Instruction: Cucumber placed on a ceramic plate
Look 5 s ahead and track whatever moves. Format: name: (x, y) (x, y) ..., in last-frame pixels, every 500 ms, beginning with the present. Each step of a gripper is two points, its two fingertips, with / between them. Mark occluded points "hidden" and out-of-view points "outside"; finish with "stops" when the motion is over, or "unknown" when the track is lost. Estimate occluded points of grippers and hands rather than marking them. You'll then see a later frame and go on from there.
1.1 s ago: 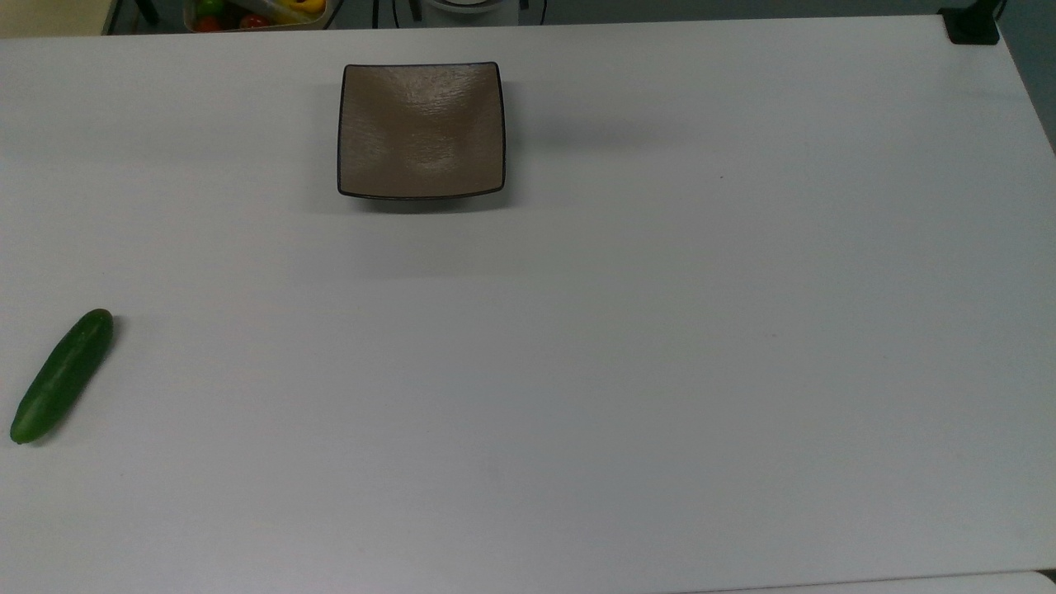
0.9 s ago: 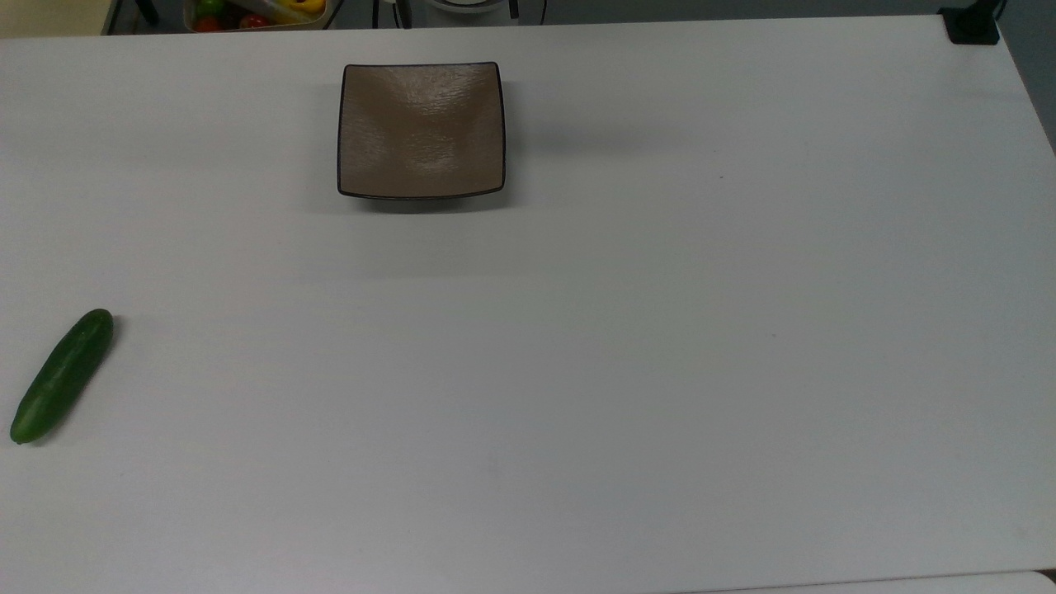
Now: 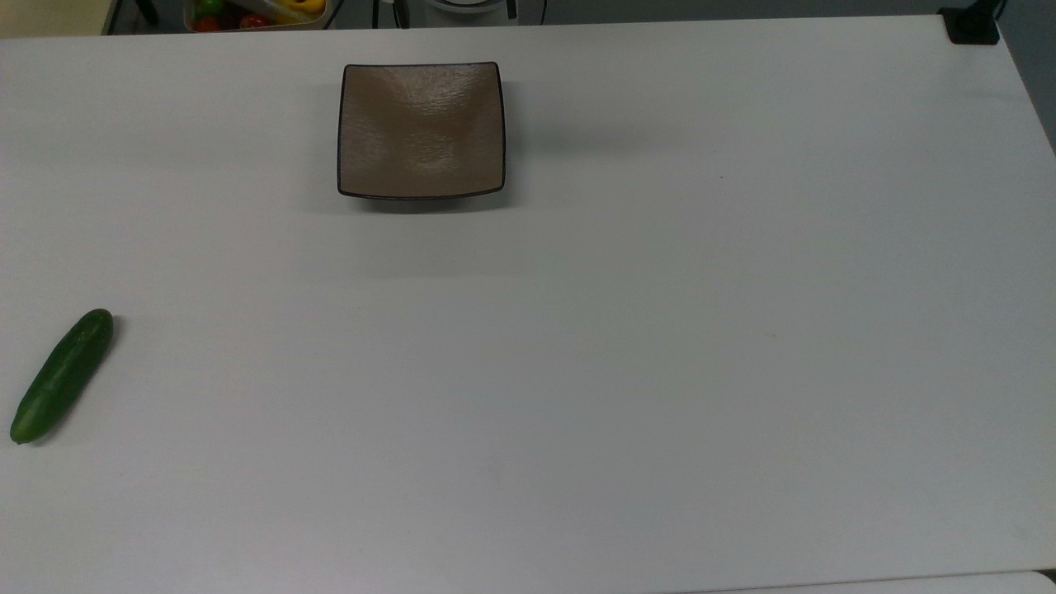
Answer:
green cucumber: (61, 376) (61, 376) (61, 376) (61, 376) (61, 376) (61, 376) (61, 376) (61, 376) (61, 376) (55, 379) (73, 327)
gripper: (408, 23)/(505, 14) (377, 34)/(471, 30) (266, 109)/(360, 119) (138, 166)/(227, 190) (26, 232)/(106, 266) outside/(63, 331) (2, 336)/(72, 370) (25, 348)/(92, 381) (47, 364)/(84, 382) (50, 369)/(80, 383) (35, 314)/(69, 329)

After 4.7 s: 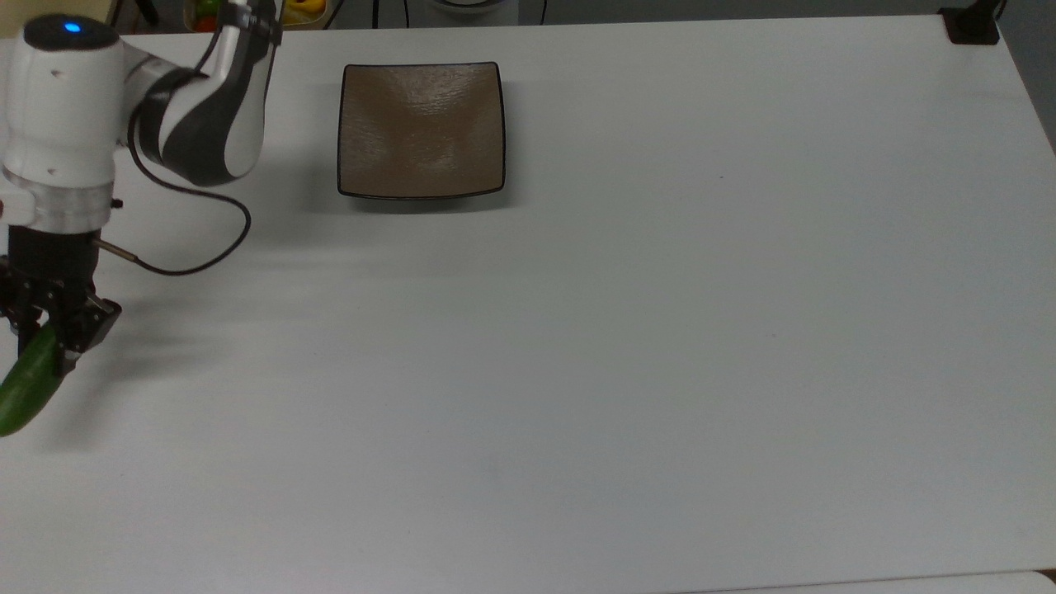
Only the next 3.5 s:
green cucumber: (40, 366) (103, 291) (253, 196) (367, 130) (419, 110) (431, 112) stops
gripper: (30, 356)/(62, 371) (89, 275)/(126, 288) (234, 173)/(273, 181) (361, 101)/(395, 103) (405, 101)/(436, 101) (413, 98)/(450, 99) (400, 91)/(468, 91) (387, 32)/(473, 36)

